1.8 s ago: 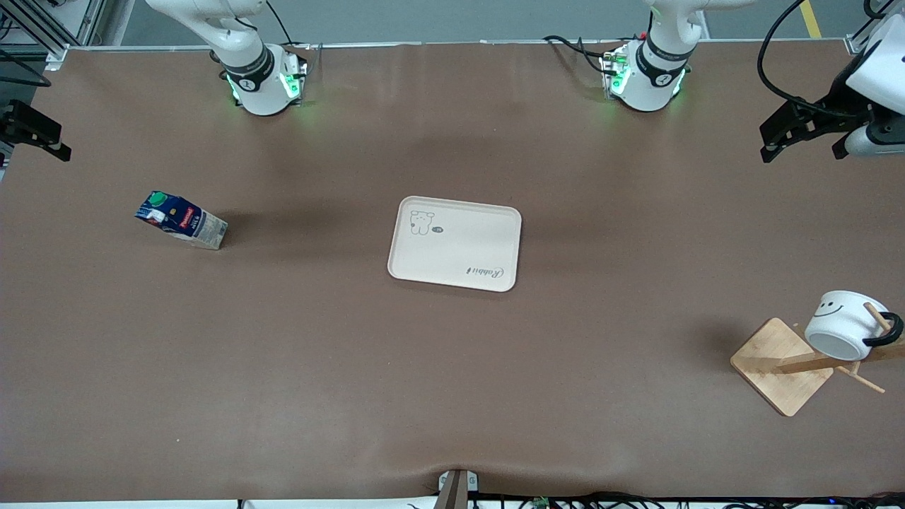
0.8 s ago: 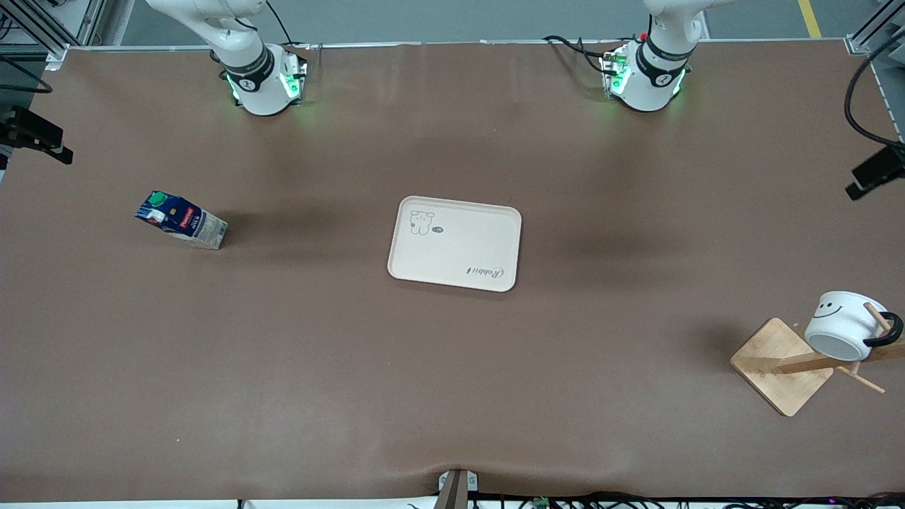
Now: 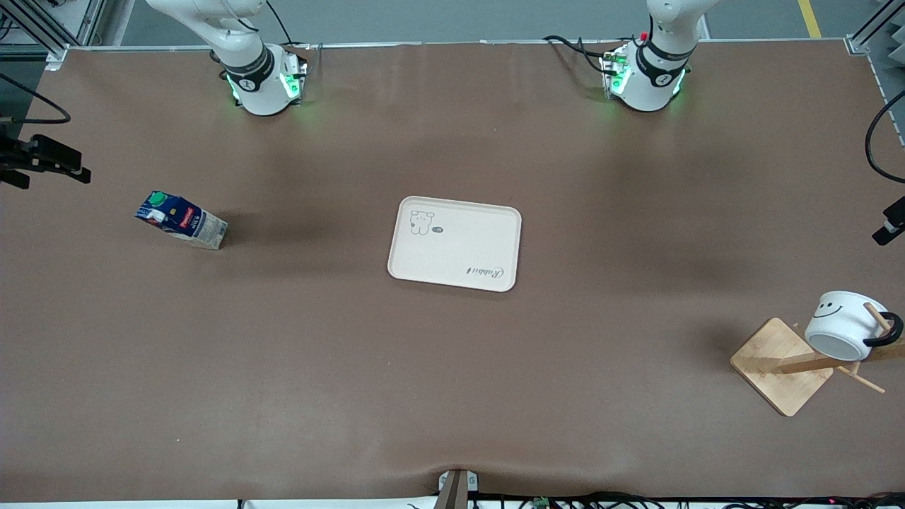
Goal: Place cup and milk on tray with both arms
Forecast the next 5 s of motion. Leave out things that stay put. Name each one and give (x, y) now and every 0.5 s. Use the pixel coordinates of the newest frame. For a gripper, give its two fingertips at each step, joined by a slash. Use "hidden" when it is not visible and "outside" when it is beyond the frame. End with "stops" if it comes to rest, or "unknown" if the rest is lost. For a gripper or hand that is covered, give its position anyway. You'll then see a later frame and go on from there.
white smiley mug: (848, 325) (848, 325) (848, 325) (848, 325) (849, 326) (844, 309) (807, 280) (725, 264) (594, 248) (550, 237) (517, 226)
robot's left gripper: (879, 242)/outside (853, 268)/(890, 282) (848, 287)/(884, 303) (838, 303)/(857, 313) (837, 309)/(840, 310) (831, 293)/(834, 295) (810, 253)/(814, 255) (707, 244)/(711, 244) (578, 229)/(582, 230) (488, 213)/(491, 213) (482, 217)/(485, 216)
robot's right gripper: (30, 183)/(87, 178) (44, 196)/(97, 191) (44, 197)/(98, 191) (87, 211)/(133, 206) (95, 210)/(139, 205) (102, 218)/(146, 222) (107, 219)/(149, 229) (112, 216)/(154, 227) (134, 204)/(172, 215) (143, 208)/(166, 215) (135, 219)/(157, 224)

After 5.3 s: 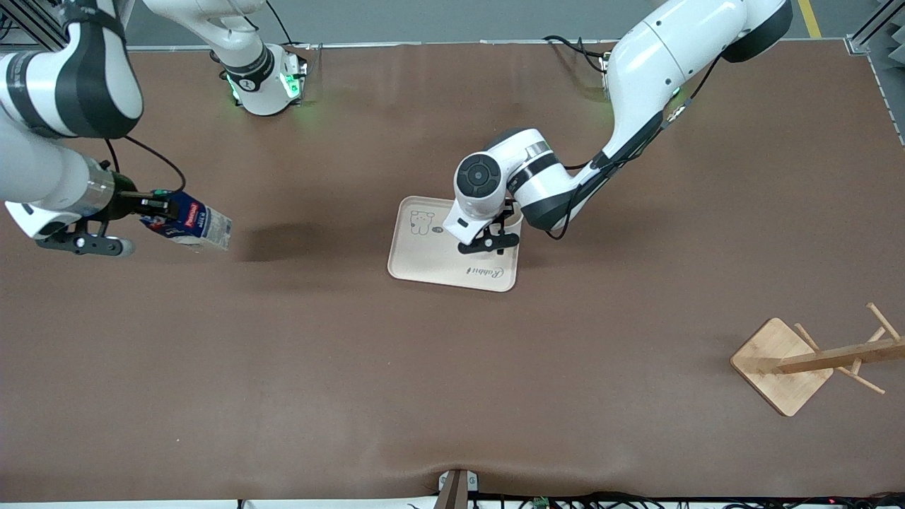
blue milk carton: (187, 221) (277, 215) (342, 212) (384, 211) (426, 211) stops
robot's left gripper: (481, 219)/(484, 219) (472, 226)/(488, 223) (459, 237)/(493, 230) (478, 244)/(519, 232) (576, 264)/(625, 253) (657, 259)/(712, 252) (720, 236)/(780, 236) (782, 183)/(846, 181) (775, 161)/(839, 158) (779, 169)/(843, 164) (780, 175)/(844, 170)
robot's right gripper: (152, 211)/(176, 214) (240, 208)/(265, 212) (336, 199)/(358, 205) (392, 197)/(413, 204) (409, 199)/(429, 206) (412, 199)/(437, 207) (405, 197)/(443, 211) (403, 187)/(446, 200) (355, 177)/(402, 195) (235, 162)/(290, 172) (94, 169)/(151, 163)

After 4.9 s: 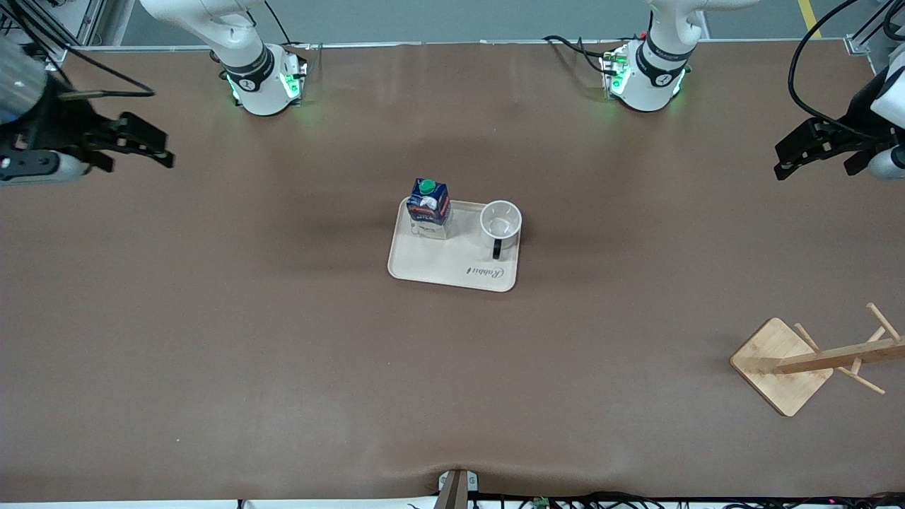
robot's left gripper: (781, 174)/(844, 170) (779, 178)/(842, 174) (779, 179)/(843, 175) (784, 179)/(848, 174) (789, 186)/(853, 182) (794, 188)/(858, 182) (802, 188)/(865, 182) (800, 187)/(862, 183) stops
robot's right gripper: (113, 167)/(169, 162) (11, 175)/(74, 166) stops

